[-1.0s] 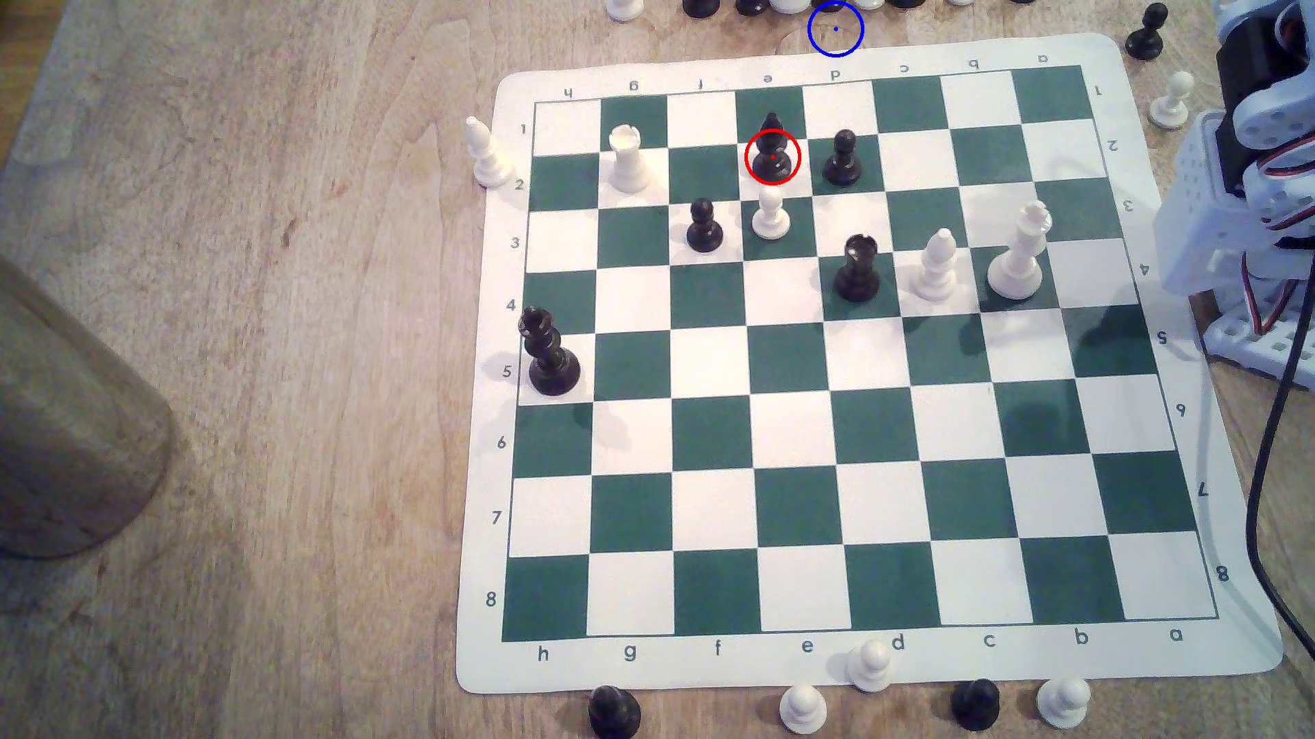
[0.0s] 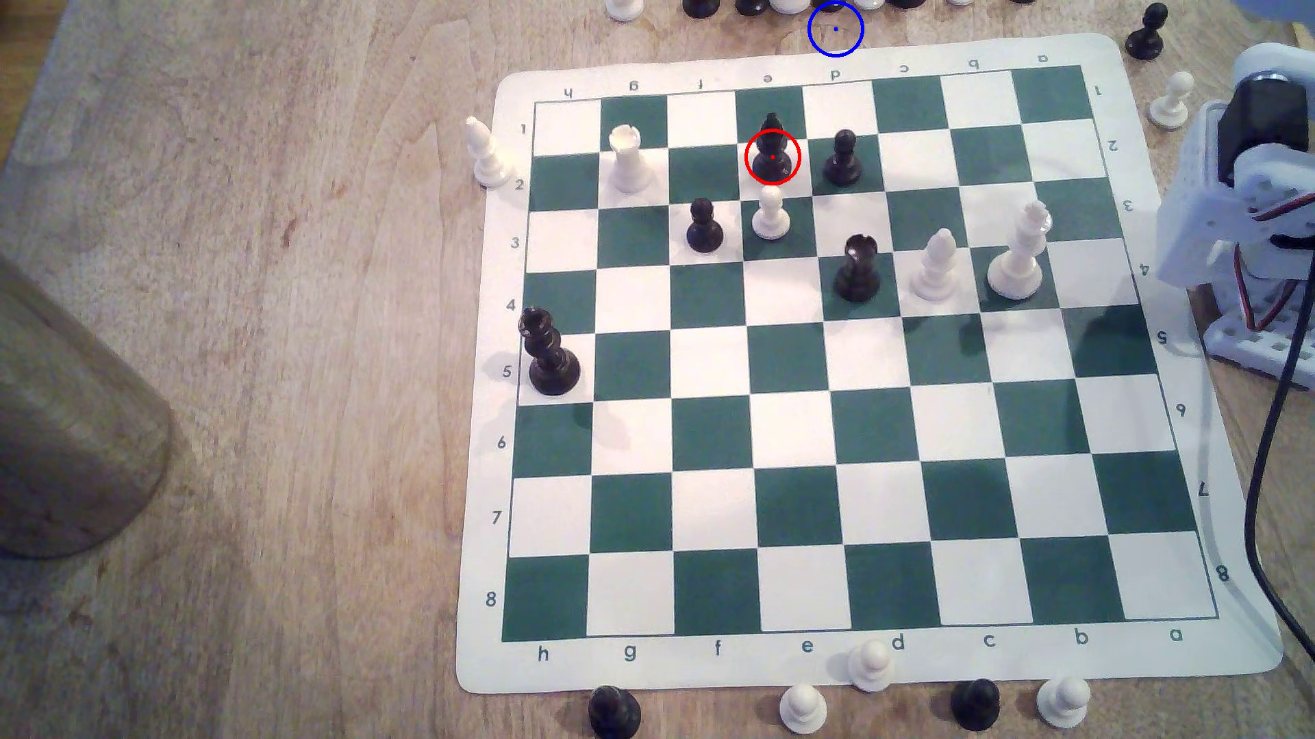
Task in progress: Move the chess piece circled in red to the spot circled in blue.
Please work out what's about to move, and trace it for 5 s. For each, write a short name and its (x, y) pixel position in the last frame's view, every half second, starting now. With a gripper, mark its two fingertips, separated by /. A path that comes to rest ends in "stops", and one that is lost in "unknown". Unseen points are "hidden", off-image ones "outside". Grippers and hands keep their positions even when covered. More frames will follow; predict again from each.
black chess bishop: (770, 150) (770, 150) (770, 150) (770, 150) (770, 150) (770, 150) (770, 150) (770, 150) (770, 133) (767, 92) (806, 44)
gripper: outside outside (807, 70)/(795, 96) (792, 104)/(776, 132) (765, 109)/(751, 135) (766, 124)/(750, 150) (769, 137)/(755, 160) (756, 130)/(743, 152) (760, 140)/(748, 160) (757, 133)/(749, 145) (805, 29)/(796, 42)

